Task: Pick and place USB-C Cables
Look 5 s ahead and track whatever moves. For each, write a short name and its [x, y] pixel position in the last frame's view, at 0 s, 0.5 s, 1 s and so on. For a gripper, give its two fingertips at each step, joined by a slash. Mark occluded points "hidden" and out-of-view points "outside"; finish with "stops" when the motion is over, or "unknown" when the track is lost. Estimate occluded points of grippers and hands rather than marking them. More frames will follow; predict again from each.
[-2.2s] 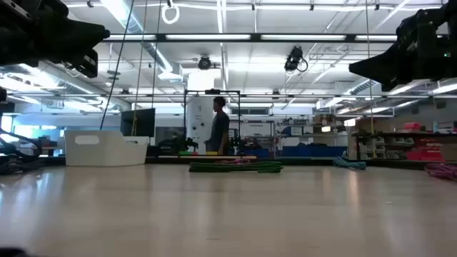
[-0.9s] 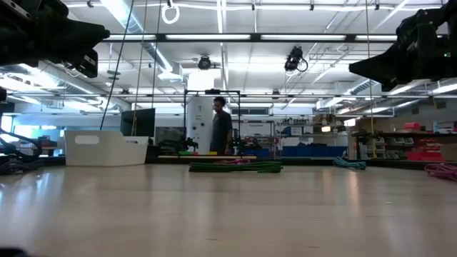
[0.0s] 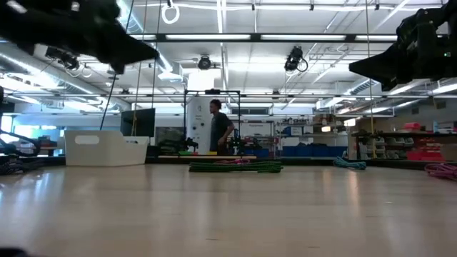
green cable bundle: [236, 167] [242, 167] [253, 166] [196, 146] [138, 126] [102, 120] [99, 134] hidden hidden hidden hidden
robot's left gripper: [161, 58]/[161, 57] [222, 146]/[220, 144] [247, 174]/[250, 176] [231, 115]/[231, 115] [121, 99]/[122, 99] [102, 123]/[104, 123] [101, 136]/[104, 137] [97, 121]/[110, 126] [205, 91]/[214, 88] [300, 66]/[306, 58] [308, 72]/[320, 65]

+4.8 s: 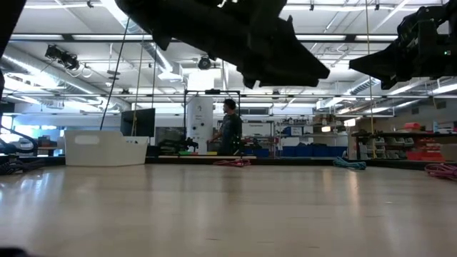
black cable bundle: [10, 253] [10, 253] [10, 253] [16, 252] [33, 215] [102, 70] [123, 78] [123, 111] [123, 133] hidden hidden
robot's left gripper: [317, 82]/[327, 74] [243, 58]/[237, 36] outside outside outside [84, 49]/[86, 48] [101, 74]/[103, 75] [111, 108]/[114, 109] [109, 124]/[114, 127] [112, 95]/[124, 101] [164, 45]/[175, 45]
robot's right gripper: [349, 66]/[348, 66] [349, 64]/[348, 65] [349, 62]/[348, 63] [349, 62]/[348, 63] [349, 62]/[348, 63] [349, 62]/[348, 63] [349, 62]/[348, 63] [349, 62]/[348, 63] [349, 62]/[348, 63] [349, 62]/[348, 63] [350, 47]/[350, 48]

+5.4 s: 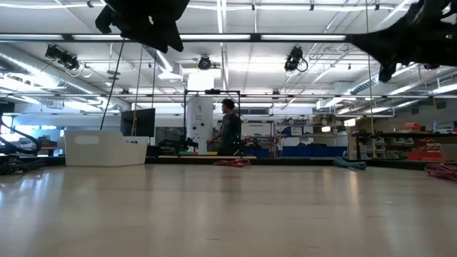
pink cable bundle: [444, 171] [444, 171] [444, 171] [431, 164] [397, 146] [363, 128] [289, 55] [265, 64] [260, 68] [218, 55] [143, 73]
robot's left gripper: [168, 51]/[182, 50] [172, 54]/[186, 53] [169, 54]/[183, 52] [174, 60]/[189, 58] [183, 70]/[199, 66] [180, 96]/[196, 93] [227, 89]/[233, 82] [264, 82]/[278, 66] [268, 81]/[276, 74] [238, 65]/[240, 64] [148, 78]/[149, 77]
robot's right gripper: [350, 43]/[350, 44] [368, 97]/[368, 98] [454, 139]/[454, 142] [447, 164]/outside [432, 177]/[434, 177] [338, 117]/[338, 118] [272, 29]/[272, 29] [253, 45]/[252, 45] [252, 52]/[252, 52] [258, 54]/[256, 61] [264, 122]/[262, 126]

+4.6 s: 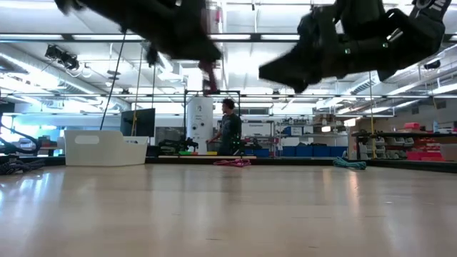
pink cable bundle: [207, 51] [127, 79] [109, 113] [107, 137] hidden hidden hidden hidden hidden hidden hidden
black cable bundle: [18, 166] [18, 166] [18, 166] [18, 166] [18, 166] [18, 166] [18, 166] [18, 167] [34, 151] [76, 108] [121, 81]
robot's left gripper: [218, 58]/[220, 57] [131, 85]/[133, 85] [109, 122]/[111, 122] [106, 146]/[110, 147] [92, 120]/[106, 125] [111, 79]/[123, 78] [47, 98]/[69, 99] outside/[40, 173] [12, 177]/[33, 179] [72, 118]/[78, 118] [115, 85]/[118, 86]
robot's right gripper: [261, 70]/[259, 76] [263, 126]/[260, 130] [265, 122]/[261, 129] [276, 118]/[268, 126] [297, 123]/[289, 131] [306, 131]/[301, 136] [302, 126]/[296, 128] [308, 134]/[301, 135] [312, 138]/[306, 139] [319, 142]/[312, 144] [311, 124]/[305, 127]

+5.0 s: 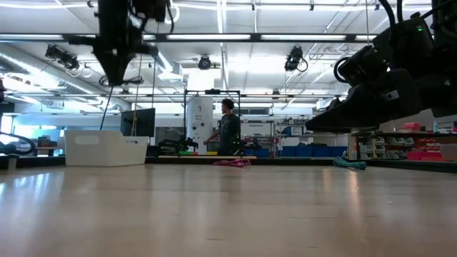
black cable bundle: [121, 81] [104, 126] hidden hidden hidden hidden hidden hidden hidden hidden hidden
teal cable bundle: hidden hidden hidden hidden hidden hidden hidden hidden hidden [111, 133] [154, 109]
robot's left gripper: [115, 85]/[118, 86] [98, 128]/[101, 129] [83, 143]/[88, 145] [79, 131]/[92, 138] [138, 85]/[148, 88] [146, 53]/[159, 46] outside outside outside [69, 151]/[72, 151] [190, 110]/[191, 110]
robot's right gripper: [311, 124]/[305, 127] [312, 124]/[306, 128] [312, 124]/[306, 128] [312, 124]/[306, 129] [311, 125]/[306, 129] [309, 125]/[304, 128] [308, 123]/[303, 127] [308, 124]/[303, 127] [308, 124]/[303, 127] [303, 125]/[301, 127] [302, 124]/[300, 127]

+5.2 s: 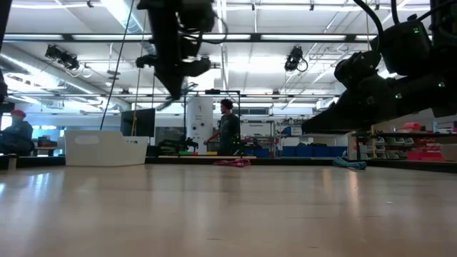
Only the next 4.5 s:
teal cable bundle: [176, 97] [137, 115] [120, 141] hidden hidden hidden hidden hidden hidden hidden
robot's left gripper: [177, 99]/[178, 99] [128, 120]/[129, 120] [109, 147]/[112, 148] [122, 117]/[133, 120] [153, 72]/[164, 72] [179, 64]/[191, 64] [196, 73]/[210, 72] [195, 72]/[209, 71] [195, 73]/[210, 71] [198, 76]/[212, 75]
robot's right gripper: [303, 127]/[301, 129] [306, 132]/[303, 135] [307, 133]/[304, 136] [307, 133]/[304, 136] [304, 126]/[302, 133] [356, 125]/[353, 131] outside outside outside [429, 126]/[428, 126]

